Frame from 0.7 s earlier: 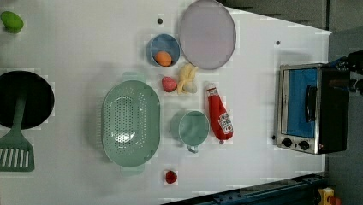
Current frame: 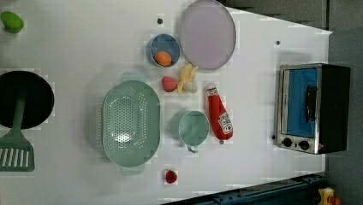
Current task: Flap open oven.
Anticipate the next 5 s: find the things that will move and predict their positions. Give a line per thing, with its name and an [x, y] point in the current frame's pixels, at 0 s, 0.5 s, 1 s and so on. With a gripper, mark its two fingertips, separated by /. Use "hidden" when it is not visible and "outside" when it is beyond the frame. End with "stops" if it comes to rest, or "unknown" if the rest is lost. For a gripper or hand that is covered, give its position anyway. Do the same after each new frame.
blue oven door with black handle: [301, 103] [301, 103] [301, 103] [301, 103] [301, 103] [301, 103] [300, 103] [298, 103] [294, 102] [283, 102] [279, 102]
robot gripper: outside [328, 130]/[330, 134] [329, 124]/[331, 128] [329, 111]/[330, 114] [323, 106]/[323, 108] [315, 105]/[315, 107] [309, 104]/[309, 107] [302, 104]/[302, 106] [292, 103]/[292, 105] [273, 104]/[273, 106] [264, 103]/[264, 105]

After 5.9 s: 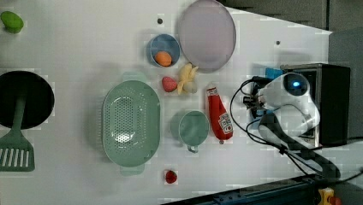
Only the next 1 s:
robot gripper: [248, 101]/[248, 104] [261, 82]/[262, 85] [309, 76]/[310, 80]

